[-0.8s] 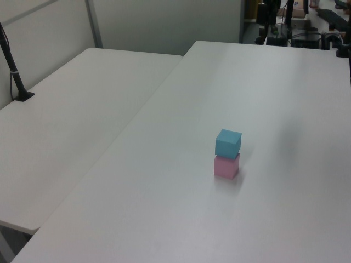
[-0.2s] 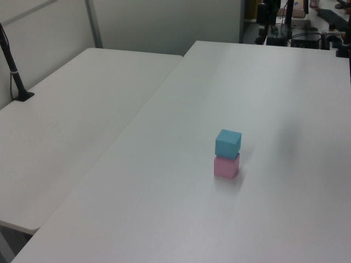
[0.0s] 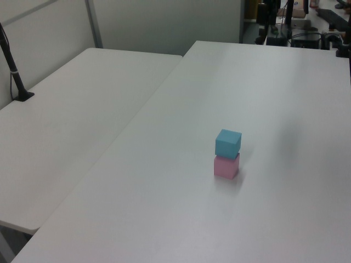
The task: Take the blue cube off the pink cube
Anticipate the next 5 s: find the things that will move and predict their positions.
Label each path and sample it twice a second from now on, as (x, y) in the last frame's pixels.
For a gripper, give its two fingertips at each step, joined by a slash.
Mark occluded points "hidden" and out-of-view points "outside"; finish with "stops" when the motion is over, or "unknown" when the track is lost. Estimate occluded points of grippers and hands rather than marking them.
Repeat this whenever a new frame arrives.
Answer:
blue cube: (228, 144) (228, 144) (228, 144) (228, 144) (228, 144) (228, 144) (228, 144) (228, 144) (228, 144) (228, 146) (241, 124)
gripper: (272, 26)/(263, 36) (272, 26)/(263, 36) (271, 27)/(262, 37) (268, 38)/(261, 48) (261, 57)/(257, 70) (244, 89)/(238, 103) (236, 114)/(229, 130) (231, 128)/(223, 145) (233, 133)/(226, 150) (232, 141)/(227, 152) (243, 122)/(240, 133)

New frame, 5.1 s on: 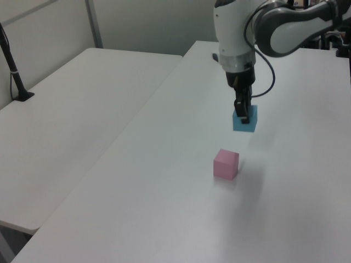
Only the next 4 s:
blue cube: (245, 118) (257, 97) (265, 82) (267, 86) (263, 91) stops
gripper: (248, 113)/(245, 124) (259, 92)/(259, 101) (272, 73)/(270, 79) (270, 82)/(268, 89) (266, 88)/(264, 95) (267, 82)/(262, 94) (271, 57)/(263, 67) (279, 29)/(270, 36) unknown

